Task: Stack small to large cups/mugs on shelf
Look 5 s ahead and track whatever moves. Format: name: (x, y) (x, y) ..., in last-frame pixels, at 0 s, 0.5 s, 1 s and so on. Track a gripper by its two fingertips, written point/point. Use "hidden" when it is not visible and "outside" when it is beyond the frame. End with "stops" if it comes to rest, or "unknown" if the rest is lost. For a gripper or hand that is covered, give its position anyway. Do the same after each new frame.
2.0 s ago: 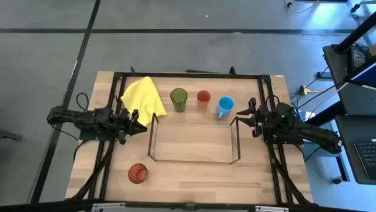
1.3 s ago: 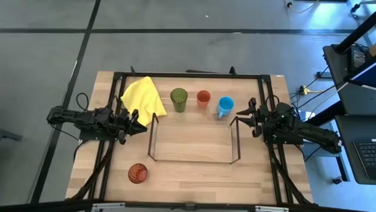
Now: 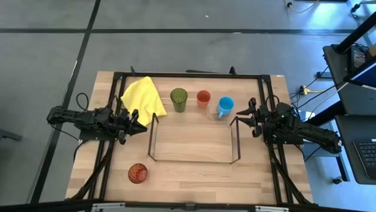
robot's left gripper: (147, 130)/(147, 131) (147, 130)/(147, 131) (147, 130)/(147, 131) (147, 130)/(147, 131) (148, 121)/(148, 122) (129, 90)/(129, 90) (125, 86)/(125, 87) (121, 87)/(121, 87) (129, 86)/(129, 87) (134, 87)/(134, 88) (132, 83)/(133, 84)
robot's right gripper: (237, 118)/(237, 114) (237, 118)/(237, 114) (237, 118)/(237, 114) (237, 118)/(237, 114) (261, 92)/(262, 88) (264, 94)/(265, 89) (263, 96)/(263, 91) (265, 95)/(265, 90) (263, 92)/(264, 87) (260, 81)/(259, 79) (257, 84)/(256, 82)

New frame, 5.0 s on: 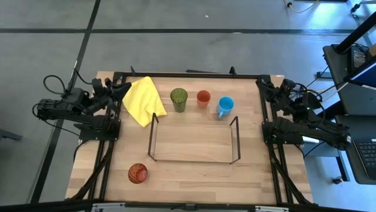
robot's left gripper: (132, 83)/(133, 84) (132, 83)/(133, 84) (132, 83)/(133, 84) (131, 83)/(131, 83) (144, 97)/(145, 98) (167, 96)/(168, 97) (180, 90)/(181, 95) (177, 98)/(177, 104) (180, 102)/(179, 108) stops

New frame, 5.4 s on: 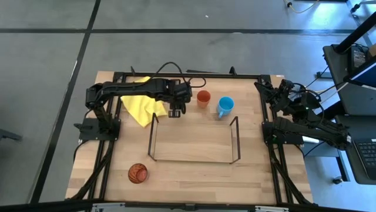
robot's left gripper: (180, 98)/(180, 104) (181, 100)/(181, 106) (179, 102)/(179, 102) (172, 101)/(172, 101) (167, 123)/(167, 124) (164, 134)/(164, 134) (167, 137)/(167, 137) (167, 140)/(167, 140) stops
robot's right gripper: (256, 85)/(254, 83) (256, 85)/(254, 83) (256, 85)/(254, 83) (253, 86)/(251, 84) (250, 87)/(249, 85) (246, 92)/(245, 91) (245, 99)/(243, 99) (244, 102)/(243, 101) stops

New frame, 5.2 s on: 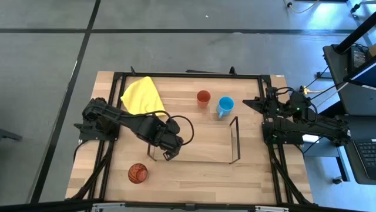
robot's left gripper: (168, 139)/(168, 140) (169, 139)/(169, 141) (170, 132)/(170, 132) (148, 119)/(148, 119) (126, 151)/(126, 151) (133, 165)/(133, 168) (135, 167)/(135, 170) (137, 166)/(138, 169) (136, 165)/(137, 168) (134, 165)/(135, 168) (132, 170)/(133, 173)
robot's right gripper: (244, 103)/(243, 102) (243, 104)/(242, 103) (267, 115)/(262, 110) (266, 116)/(261, 112) (264, 117)/(259, 113) (259, 114)/(254, 111) (258, 115)/(253, 112) stops

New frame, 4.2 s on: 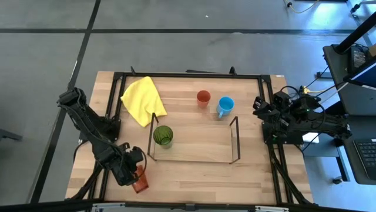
large red tumbler: (137, 180) (137, 178) (138, 181) (139, 183) (139, 186) (139, 191) (137, 193) (141, 193) (144, 190) (146, 182) (134, 153)
robot's left gripper: (136, 165)/(137, 168) (132, 165)/(133, 168) (131, 170)/(132, 172) (133, 173)/(134, 175) (136, 178)/(136, 179) (134, 178)/(134, 180) (129, 184)/(130, 185) (133, 191)/(134, 192) (138, 190)/(138, 190) (141, 184)/(141, 184) (123, 157)/(123, 157)

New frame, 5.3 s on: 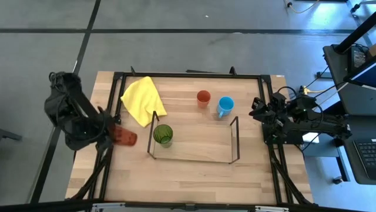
large red tumbler: (122, 136) (145, 118) (170, 110) (190, 119) (194, 129) (193, 131) (192, 133) (192, 132) (192, 129) stops
robot's left gripper: (116, 142)/(116, 142) (140, 127)/(140, 127) (170, 119)/(170, 119) (184, 127)/(184, 127) (187, 134)/(187, 134) (185, 136)/(185, 136) (185, 137)/(185, 137) (185, 136)/(185, 136) (185, 135)/(185, 135) (185, 132)/(185, 133) (185, 132)/(185, 132)
robot's right gripper: (253, 118)/(249, 115) (252, 116)/(248, 113) (252, 116)/(248, 113) (250, 119)/(247, 117) (242, 120)/(240, 119) (245, 138)/(240, 137) (226, 138)/(221, 137) (220, 123)/(217, 123) (213, 120)/(210, 118) (204, 109)/(202, 104) (202, 106)/(201, 103)

